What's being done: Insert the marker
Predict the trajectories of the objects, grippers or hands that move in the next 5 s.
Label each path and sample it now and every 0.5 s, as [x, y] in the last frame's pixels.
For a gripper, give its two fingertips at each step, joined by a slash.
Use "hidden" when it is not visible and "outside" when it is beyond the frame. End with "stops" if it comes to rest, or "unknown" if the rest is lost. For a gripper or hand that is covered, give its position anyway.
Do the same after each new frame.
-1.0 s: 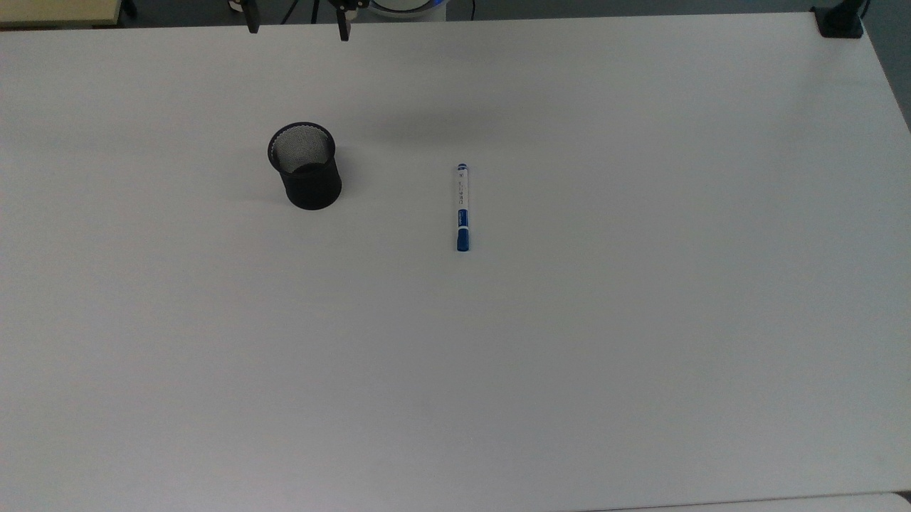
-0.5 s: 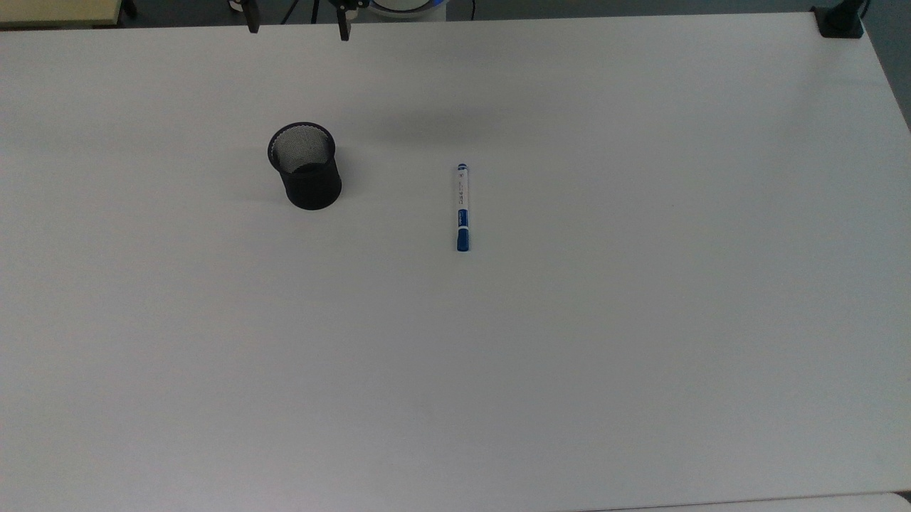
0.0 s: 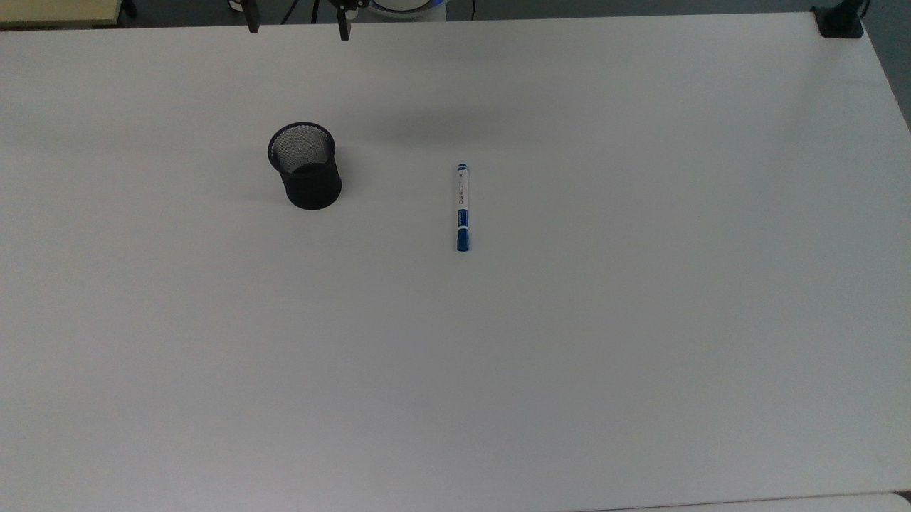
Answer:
blue and white marker: [463, 208] [463, 208] [463, 208] [463, 208] [463, 208] [463, 208] [463, 208] [463, 208] [467, 208] [462, 193] [389, 115]
gripper: [260, 28]/[342, 35] [261, 30]/[343, 35] [298, 64]/[376, 60] [363, 128]/[434, 122] [413, 191]/[476, 191] [436, 226]/[484, 231] [441, 237]/[482, 242] [456, 245]/[475, 248] [462, 246]/[473, 247] [455, 229]/[467, 231] [377, 141]/[391, 142]

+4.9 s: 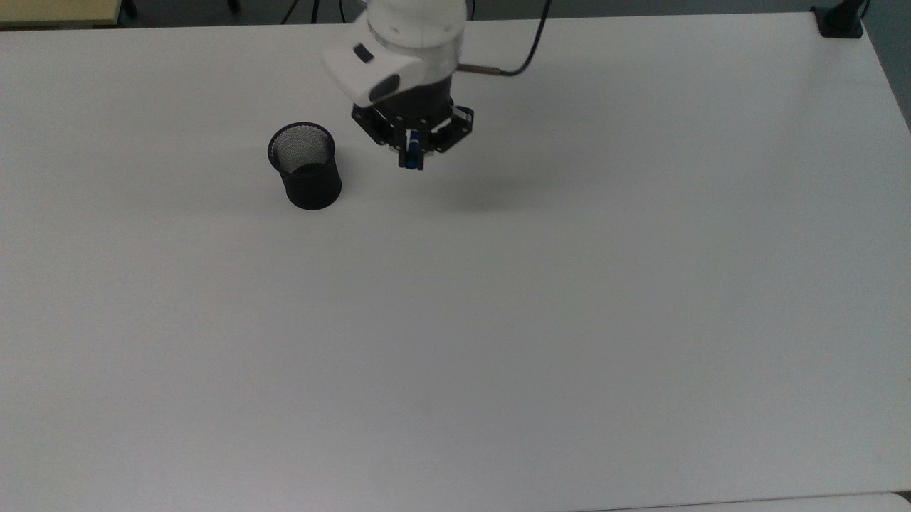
blue and white marker: [416, 131] [325, 80] [293, 116] [281, 151] [301, 176] [309, 176] [294, 173] [301, 169] stops
gripper: [402, 160]/[416, 162] [305, 92]/[319, 92] [262, 129]/[276, 130] [260, 170]/[274, 171] [291, 197]/[304, 198] [300, 196]/[313, 196] [283, 189]/[296, 190] [254, 183]/[279, 185] [236, 170]/[294, 175] [224, 86]/[300, 93] [263, 3]/[340, 13]

